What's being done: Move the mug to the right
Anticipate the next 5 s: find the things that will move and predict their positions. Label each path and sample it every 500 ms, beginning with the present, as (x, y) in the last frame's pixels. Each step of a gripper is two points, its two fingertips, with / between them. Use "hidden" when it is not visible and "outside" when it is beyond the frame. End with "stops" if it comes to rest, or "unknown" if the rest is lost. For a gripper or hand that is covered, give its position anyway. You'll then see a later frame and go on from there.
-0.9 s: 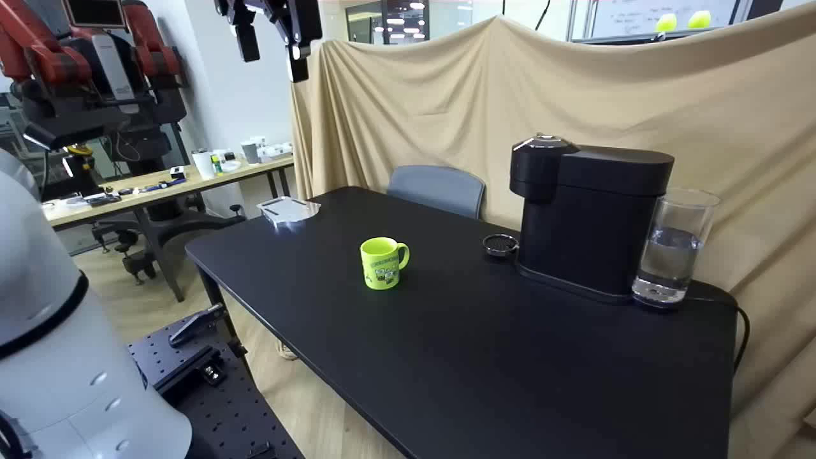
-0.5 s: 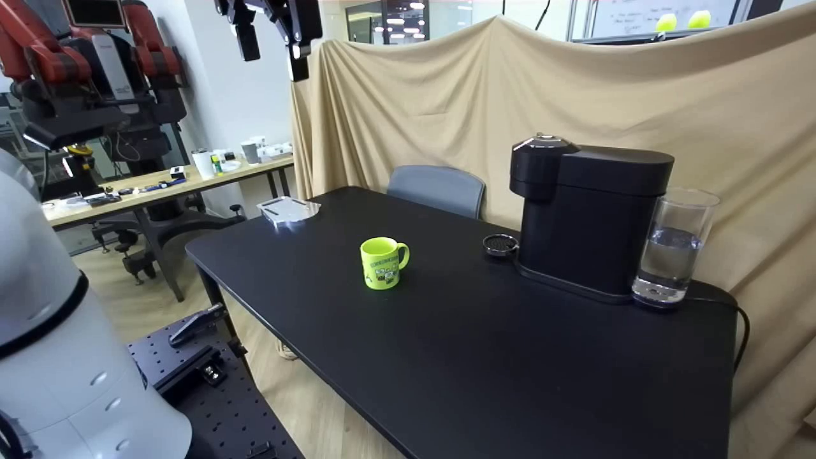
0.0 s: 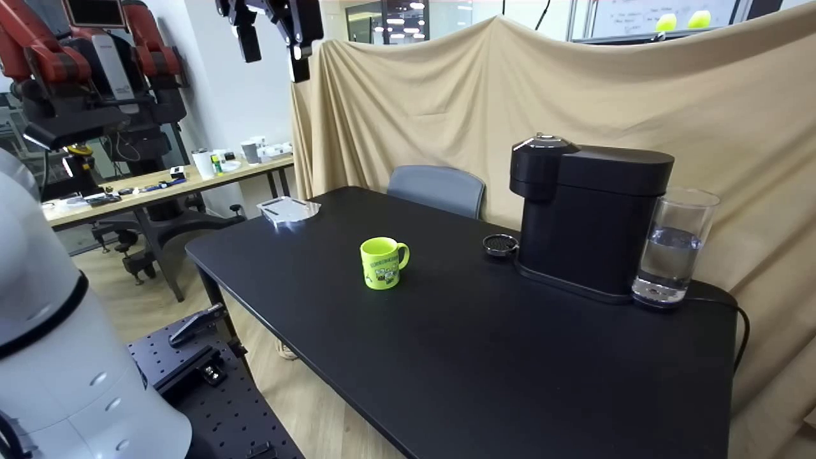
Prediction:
lime green mug: (383, 263) (383, 263) (383, 263) (383, 263) (383, 263) (383, 263) (383, 263) (383, 263) (382, 259) (397, 261) (424, 267)
black two-finger gripper: (254, 61)/(301, 82) (331, 130)/(374, 148) (357, 171)/(397, 185) (379, 209)/(416, 220) (377, 226)/(414, 235) (379, 250)/(416, 259) (385, 254)/(421, 259) (390, 256)/(407, 260) (391, 255)/(397, 259) (406, 258)/(410, 261) (433, 264)/(437, 267)

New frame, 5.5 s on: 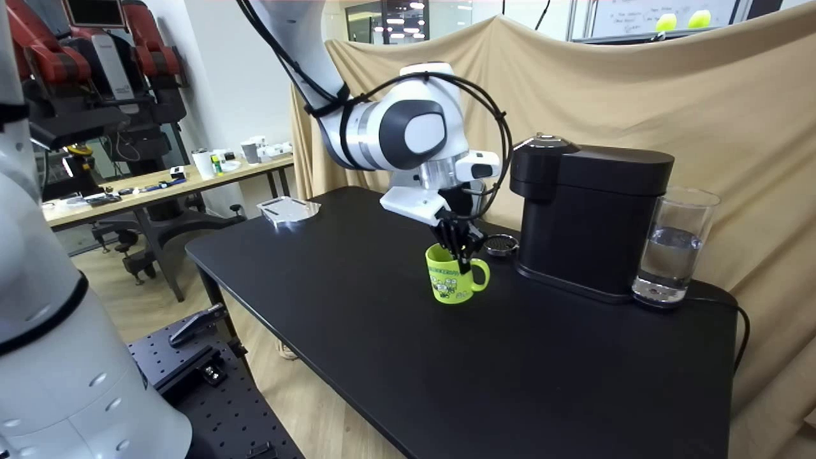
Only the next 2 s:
lime green mug: (453, 274) (454, 287) (455, 300) stops
black two-finger gripper: (462, 270)/(465, 274) (461, 285)/(466, 290) (461, 299)/(467, 306) (451, 287)/(467, 299) (436, 258)/(465, 277)

